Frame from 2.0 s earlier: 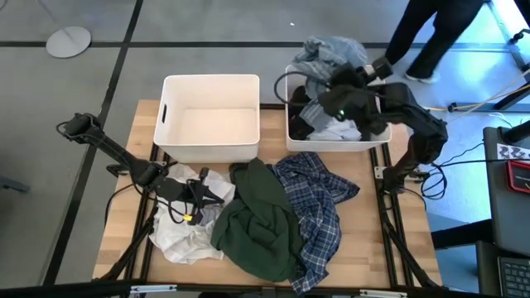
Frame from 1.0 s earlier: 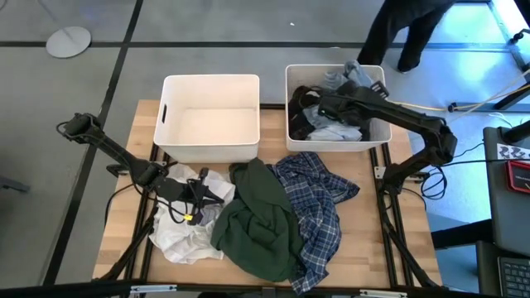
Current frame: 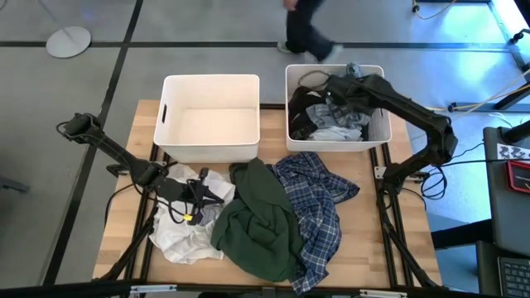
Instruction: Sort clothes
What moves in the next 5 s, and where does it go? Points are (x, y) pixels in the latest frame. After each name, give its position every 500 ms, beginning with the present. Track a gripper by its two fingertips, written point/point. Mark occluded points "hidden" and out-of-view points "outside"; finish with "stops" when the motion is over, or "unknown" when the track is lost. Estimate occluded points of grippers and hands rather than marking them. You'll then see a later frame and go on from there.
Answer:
robot's right gripper: (348, 102)/(361, 95) (339, 90)/(353, 86) (323, 111)/(335, 109) (318, 102)/(330, 99) (306, 112)/(318, 103) (289, 181)/(294, 167) (275, 204)/(278, 189) (274, 212)/(278, 198) (276, 209)/(280, 196) (279, 204)/(280, 201) (276, 192)/(276, 192)

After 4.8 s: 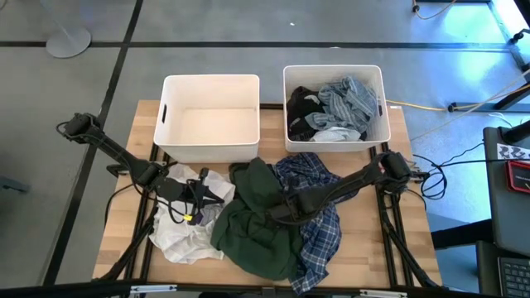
dark green garment: (259, 223) (258, 215) (264, 189) (305, 134) (336, 103) (339, 92) (326, 102) (321, 112) stops
robot's right gripper: (277, 199)/(277, 197) (276, 180)/(276, 180) (286, 145)/(286, 145) (323, 97)/(324, 97) (368, 52)/(370, 51) (357, 34)/(359, 33) (338, 73)/(339, 72) (327, 106)/(327, 105) (319, 112)/(324, 109) (320, 105)/(329, 100) (310, 96)/(318, 89)

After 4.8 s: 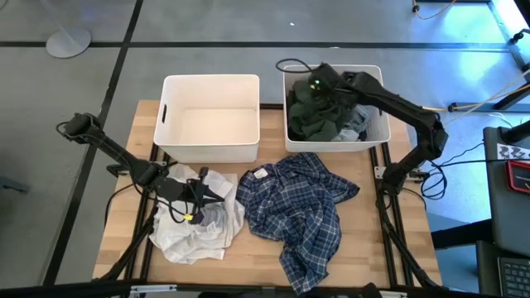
robot's right gripper: (317, 95)/(326, 90) (297, 119)/(304, 111) (293, 186)/(296, 175) (289, 224)/(290, 213) (281, 236)/(281, 225) (279, 234)/(279, 224) (271, 236)/(272, 225) (274, 244)/(274, 225) (273, 231)/(273, 213) (274, 226)/(274, 215) (279, 212)/(279, 210)

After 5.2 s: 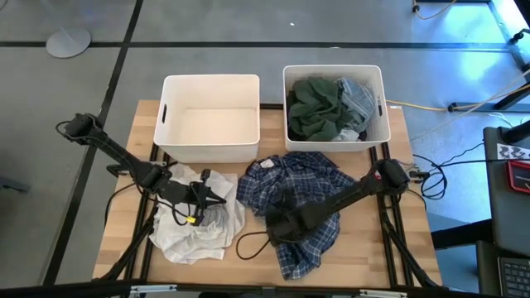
blue plaid shirt: (295, 204) (290, 209) (285, 208) (289, 210) (291, 212) stops
black garment: hidden (282, 209) (292, 202) (297, 204) (300, 205) (297, 210) (295, 214) stops
robot's right gripper: (275, 207)/(275, 207) (268, 191)/(268, 190) (282, 172)/(283, 171) (301, 190)/(302, 189) (314, 194)/(317, 188) (280, 219)/(284, 202) (275, 232)/(275, 217) (299, 244)/(302, 229) (290, 240)/(291, 225) (296, 235)/(297, 228) (288, 227)/(288, 227)

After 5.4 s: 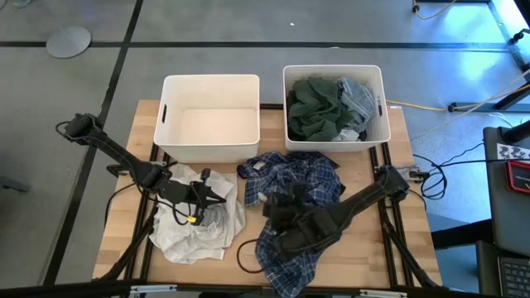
black garment: (283, 212) (294, 161) (320, 107) (335, 95) (339, 105) (340, 109) stops
robot's right gripper: (279, 203)/(279, 201) (288, 157)/(289, 156) (327, 89)/(329, 88) (348, 58)/(350, 57) (347, 78)/(349, 77) (352, 96)/(355, 93) (325, 96)/(338, 87) (295, 165)/(301, 149) (285, 215)/(287, 198) (287, 209)/(288, 194) (293, 195)/(296, 182)

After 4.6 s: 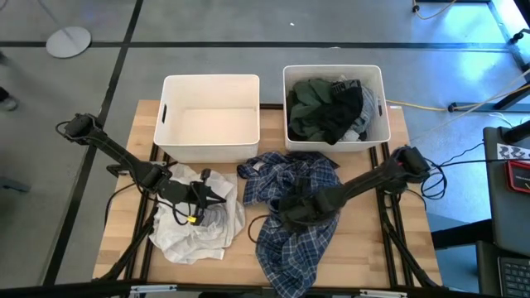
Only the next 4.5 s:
blue plaid shirt: (294, 214) (294, 214) (293, 213) (293, 214) (293, 214) (291, 209) (288, 154) (320, 89) (335, 111) (333, 115)
robot's right gripper: (288, 209)/(290, 194) (293, 192)/(296, 179) (293, 189)/(297, 177) (296, 187)/(297, 186) (295, 203)/(295, 202) (289, 172)/(289, 172) (297, 121)/(297, 120) (343, 35)/(343, 34) (359, 43)/(359, 43) (336, 53)/(336, 53)

